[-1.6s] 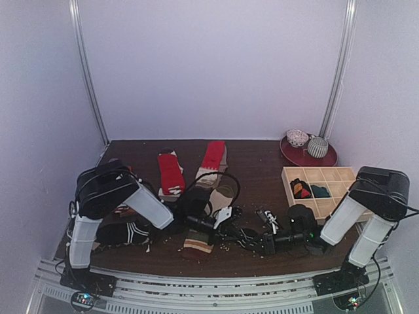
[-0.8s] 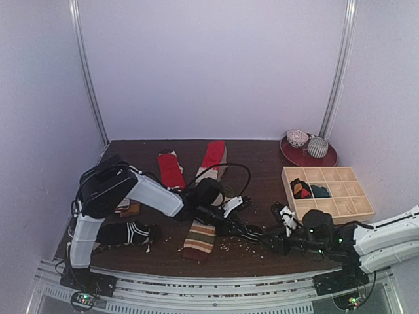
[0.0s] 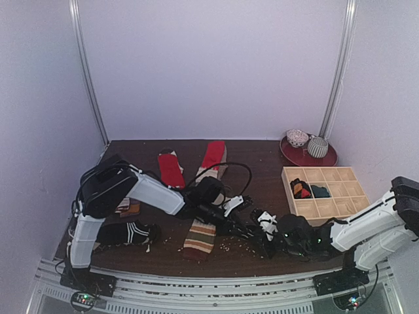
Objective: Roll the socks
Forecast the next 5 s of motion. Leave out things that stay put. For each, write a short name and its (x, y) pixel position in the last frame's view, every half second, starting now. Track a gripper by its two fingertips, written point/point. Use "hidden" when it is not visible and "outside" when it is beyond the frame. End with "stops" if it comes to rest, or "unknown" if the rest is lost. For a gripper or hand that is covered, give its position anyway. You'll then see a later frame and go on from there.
black sock roll with white stripes: (252, 234) (251, 234) (250, 235) (250, 236) (252, 234) (253, 232) (253, 232) (253, 232) (261, 220) (286, 196) (317, 185)
robot's left gripper: (243, 233)/(243, 234) (230, 228)/(232, 237) (241, 218)/(241, 231) (246, 231)/(245, 237) (249, 230)/(249, 230) (246, 230)/(246, 230) (246, 230)/(246, 230) (246, 230)/(246, 230) (232, 216)/(237, 227) (222, 168)/(234, 187) (201, 158)/(214, 176)
robot's right gripper: (249, 239)/(253, 234) (254, 241)/(256, 239) (257, 240)/(259, 240) (254, 240)/(256, 239) (254, 239)/(260, 236) (254, 225)/(268, 219) (250, 235)/(263, 229) (252, 234)/(256, 233) (259, 227)/(260, 227) (295, 197)/(297, 197) (327, 186)/(329, 187)

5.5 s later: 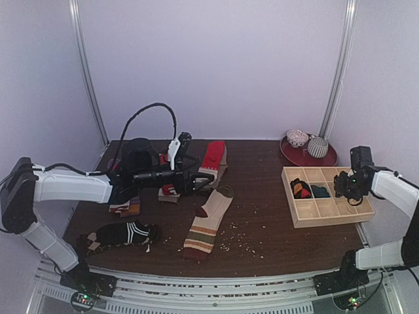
robot's left gripper: (201, 161)/(213, 177) (204, 164)/(213, 181) (205, 166)/(213, 183) (205, 165)/(214, 183) (205, 163)/(214, 180) (201, 160)/(213, 177) (199, 159)/(212, 177) (197, 159)/(211, 176) (178, 154)/(195, 168) (168, 179)/(184, 193) (162, 186)/(179, 198)
robot's right gripper: (340, 188)/(342, 189) (341, 188)/(342, 189) (337, 191)/(339, 192) (333, 189)/(339, 192) (336, 182)/(345, 188) (341, 171)/(348, 176) (332, 186)/(336, 188) (333, 187)/(338, 190) (321, 169)/(330, 173) (243, 224)/(252, 212) (199, 263)/(205, 241)

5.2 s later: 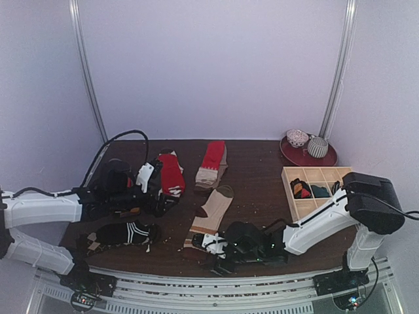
beige socks with orange and green stripes: (208, 222) (209, 222) (211, 221) (213, 220) (214, 219) (215, 218) (216, 217) (216, 216) stops
robot's left gripper: (161, 187)/(178, 200) (161, 188)/(177, 201) (168, 202)/(178, 215) (198, 230)/(201, 251) (202, 243)/(203, 254) (206, 248)/(206, 248) (206, 248)/(207, 249) (206, 248)/(206, 248) (205, 248)/(205, 248) (205, 248)/(205, 248) (194, 231)/(197, 240)
robot's right gripper: (201, 266)/(207, 244) (200, 263)/(201, 251) (204, 253)/(205, 252) (211, 251)/(212, 251) (211, 252)/(212, 252) (215, 237)/(217, 236) (234, 177)/(236, 177) (228, 247)/(233, 233) (222, 263)/(223, 247) (210, 255)/(211, 244) (218, 242)/(219, 240)

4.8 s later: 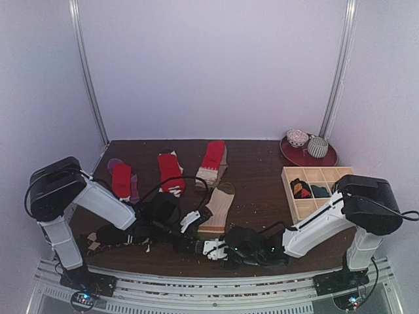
beige socks with orange and green stripes: (216, 215) (219, 212) (218, 214) (218, 214) (219, 213) (219, 213) (219, 213) (218, 214) (216, 216) (216, 223) (216, 224)
robot's left gripper: (204, 247)/(205, 248) (195, 212)/(199, 226) (209, 234)/(211, 246) (214, 240)/(214, 241) (216, 243)/(216, 243) (215, 244)/(215, 244) (215, 244)/(215, 244) (212, 245)/(212, 245) (204, 236)/(204, 241) (207, 244)/(207, 252) (208, 253)/(208, 254)
robot's right gripper: (210, 249)/(211, 246) (218, 241)/(219, 240) (214, 242)/(215, 242) (216, 242)/(216, 242) (214, 241)/(219, 230) (227, 256)/(229, 243) (221, 257)/(222, 244) (217, 247)/(218, 237) (217, 248)/(218, 244) (212, 255)/(213, 255) (214, 254)/(215, 253)

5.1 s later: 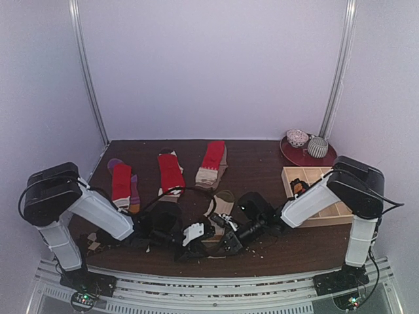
robot's left gripper: (208, 253)/(208, 254) (208, 253)/(208, 254) (207, 254)/(208, 254) (205, 251)/(207, 257) (196, 227)/(199, 248) (207, 242)/(206, 260) (209, 257)/(209, 262) (208, 258)/(208, 259) (205, 258)/(205, 258) (205, 257)/(205, 258) (199, 230)/(202, 242)
robot's right gripper: (214, 253)/(216, 253) (226, 252)/(228, 242) (218, 255)/(218, 243) (213, 253)/(213, 249) (220, 256)/(221, 254) (217, 260)/(218, 259) (218, 260)/(219, 259) (220, 250)/(225, 244) (221, 268)/(220, 247) (214, 261)/(214, 252) (216, 258)/(218, 253)

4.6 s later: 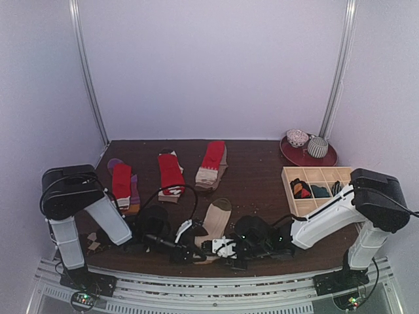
beige socks with orange and green stripes: (211, 232) (212, 230) (213, 229) (215, 228) (215, 227) (215, 227) stops
robot's left gripper: (204, 257)/(205, 259) (200, 226)/(202, 240) (204, 245)/(205, 258) (208, 248)/(208, 250) (209, 247)/(210, 249) (209, 248)/(209, 249) (209, 248)/(209, 249) (208, 247)/(209, 249) (200, 237)/(203, 245) (201, 232)/(202, 243) (206, 241)/(206, 242)
robot's right gripper: (214, 261)/(214, 253) (214, 257)/(216, 253) (213, 255)/(215, 253) (215, 254)/(218, 251) (218, 261)/(219, 245) (219, 257)/(221, 241) (216, 256)/(218, 241) (213, 258)/(215, 245) (213, 252)/(216, 244) (212, 245)/(214, 241) (213, 245)/(215, 242)

